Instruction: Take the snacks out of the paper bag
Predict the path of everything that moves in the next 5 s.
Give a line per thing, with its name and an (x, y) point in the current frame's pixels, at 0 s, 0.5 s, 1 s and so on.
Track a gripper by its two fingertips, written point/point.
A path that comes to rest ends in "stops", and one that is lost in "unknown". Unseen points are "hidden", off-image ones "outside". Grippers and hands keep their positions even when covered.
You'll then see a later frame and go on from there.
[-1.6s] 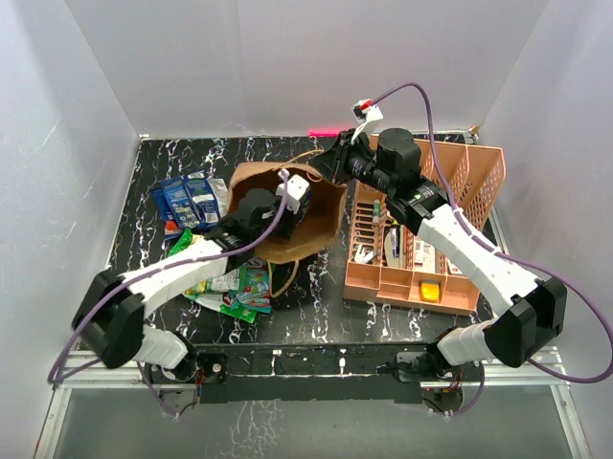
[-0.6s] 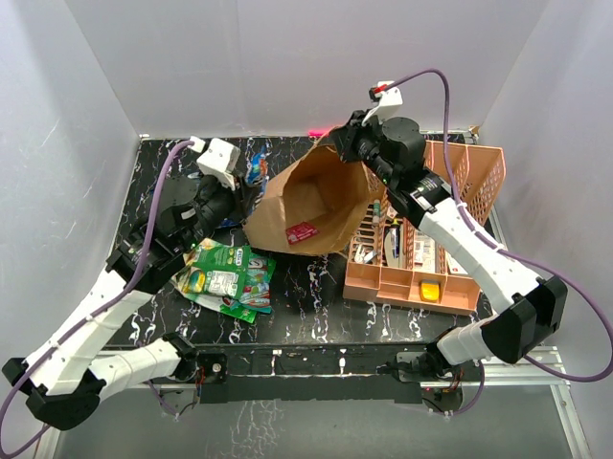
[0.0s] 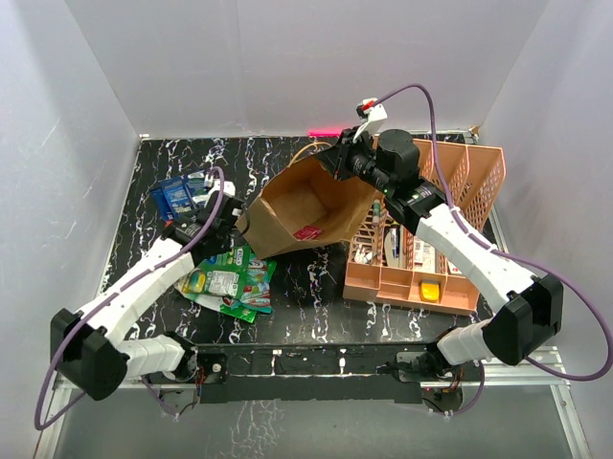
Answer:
brown paper bag: (309, 206) (308, 201) (306, 192) (300, 162) (299, 184) (299, 187) (300, 193) stops
small red snack packet: (307, 233) (307, 232) (307, 226) (306, 184) hidden hidden (306, 195) hidden hidden hidden hidden
robot's left gripper: (213, 241)/(216, 241) (188, 254)/(190, 254) (183, 253)/(202, 254) (193, 231)/(218, 231) (242, 229)/(260, 234) (293, 233)/(301, 243) (296, 213)/(300, 221) (303, 202)/(306, 216) (300, 198)/(311, 217) (292, 198)/(311, 210) (292, 194)/(319, 199)
robot's right gripper: (318, 153)/(318, 153) (317, 152)/(318, 152) (303, 96)/(304, 96) (291, 108)/(292, 108) (288, 173)/(288, 173) (288, 163)/(288, 163) stops

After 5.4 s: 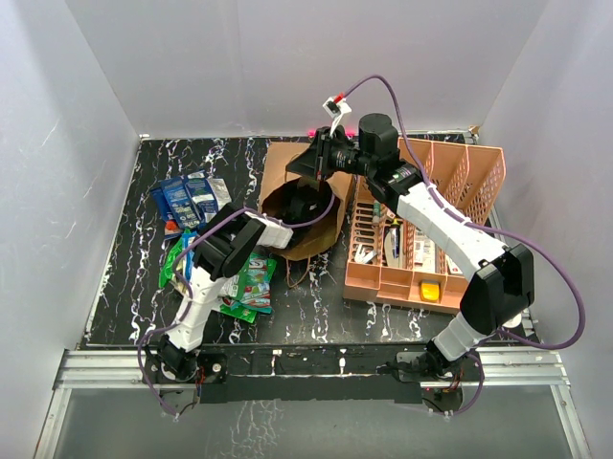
small red snack packet: hidden hidden (312, 204) hidden hidden (315, 224) (312, 231) hidden hidden hidden hidden
robot's left gripper: (295, 190)/(320, 194) (304, 195)/(308, 196) (307, 207)/(307, 207) (301, 198)/(317, 201) (311, 207)/(313, 207) (308, 218)/(308, 218) (307, 226)/(307, 226) (278, 233)/(278, 233) (216, 235)/(216, 235) (211, 259)/(211, 259) (212, 264)/(217, 261)
robot's right gripper: (286, 167)/(286, 166) (288, 168)/(288, 168) (289, 166)/(289, 166) (289, 166)/(289, 166) (289, 166)/(289, 166) (293, 160)/(294, 160) (302, 149)/(303, 149) (307, 145)/(308, 145) stops

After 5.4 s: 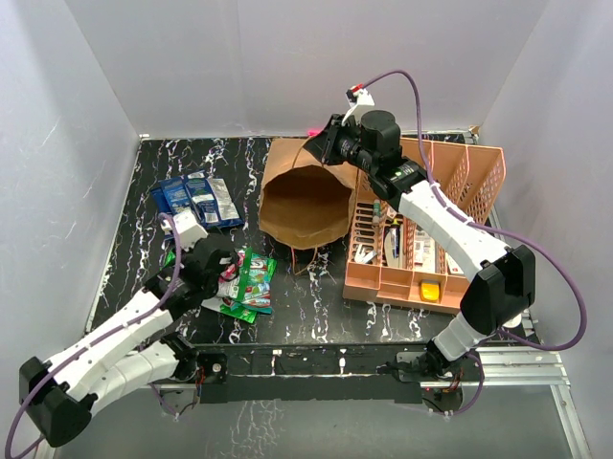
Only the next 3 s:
brown paper bag: (306, 193) (304, 194) (303, 193) (302, 177) (302, 164) stops
robot's left gripper: (210, 255)/(227, 246) (259, 239)/(280, 235) (282, 260)/(299, 257) (296, 244)/(296, 244) (290, 203)/(290, 203) (280, 185)/(291, 182) (207, 148)/(244, 148)
robot's right gripper: (306, 143)/(306, 143) (301, 128)/(302, 128) (303, 126)/(304, 127) (306, 123)/(309, 124) (319, 120)/(351, 118) (377, 146)/(416, 141) (424, 177)/(465, 172)

